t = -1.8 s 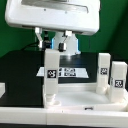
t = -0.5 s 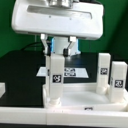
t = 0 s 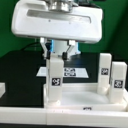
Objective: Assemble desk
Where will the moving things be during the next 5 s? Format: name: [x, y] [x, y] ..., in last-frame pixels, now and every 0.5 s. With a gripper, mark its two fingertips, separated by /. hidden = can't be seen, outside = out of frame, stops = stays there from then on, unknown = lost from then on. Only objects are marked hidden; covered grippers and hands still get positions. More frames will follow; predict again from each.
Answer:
white desk leg: [56, 82] [54, 82] [54, 82] [54, 83] [54, 83] [54, 83] [54, 83] [54, 83] [54, 83] [53, 83] [52, 82]
gripper: [50, 59]/[62, 60] [49, 59]/[61, 61] [43, 59]/[66, 61] [39, 58]/[67, 61] [40, 53]/[69, 55] [42, 60]/[70, 61] [39, 62]/[67, 63] [40, 64]/[68, 65] [48, 65]/[61, 65] [46, 64]/[59, 65] [45, 64]/[56, 66]

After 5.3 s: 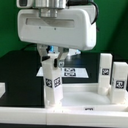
white desk leg: [53, 82] [53, 82] [54, 82] [55, 82] [56, 82] [56, 82] [56, 82] [56, 82] [55, 82] stops
gripper: [47, 64]/[57, 66] [50, 64]/[55, 66] [55, 63]/[57, 66] [57, 63]/[59, 67] [52, 62]/[65, 69] [46, 63]/[70, 68] [43, 64]/[71, 66] [42, 65]/[70, 66] [50, 65]/[62, 65] [49, 65]/[60, 66] [51, 65]/[59, 67]

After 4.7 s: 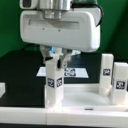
gripper: [50, 65]/[60, 67] [52, 65]/[57, 68] [53, 64]/[57, 68] [46, 63]/[65, 69] [44, 65]/[71, 68] [43, 64]/[72, 66] [51, 65]/[64, 66] [51, 65]/[62, 67] [51, 65]/[59, 68] [52, 65]/[56, 68] [49, 64]/[62, 70]

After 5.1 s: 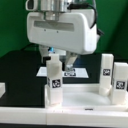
gripper: [48, 64]/[65, 70] [46, 65]/[72, 69] [43, 66]/[71, 68] [42, 67]/[69, 67] [50, 67]/[62, 67] [51, 67]/[63, 69] [52, 67]/[59, 69] [53, 66]/[56, 70] [50, 65]/[61, 72] [44, 66]/[67, 71] [42, 67]/[70, 70]

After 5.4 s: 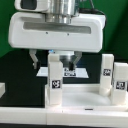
white desk leg: [55, 84] [53, 84] [53, 84] [51, 84] [51, 84] [53, 84] stops
white desk top with attached legs: [87, 98] [84, 99] [84, 99] [83, 99] [84, 99] [86, 99] stops
gripper: [40, 68]/[69, 70] [46, 69]/[62, 69] [47, 69]/[60, 70] [43, 68]/[53, 70] [45, 68]/[51, 71] [48, 68]/[49, 72] [47, 66]/[51, 74] [42, 67]/[59, 74] [42, 68]/[67, 73] [41, 70]/[69, 72] [45, 71]/[62, 71]

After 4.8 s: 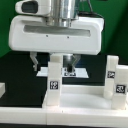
gripper: [40, 70]/[68, 71] [48, 71]/[60, 72] [47, 71]/[59, 72] [49, 71]/[58, 73] [50, 71]/[54, 74] [52, 71]/[53, 75] [48, 69]/[58, 77] [46, 71]/[69, 76] [43, 72]/[70, 75] [47, 73]/[63, 74] [49, 73]/[61, 74]

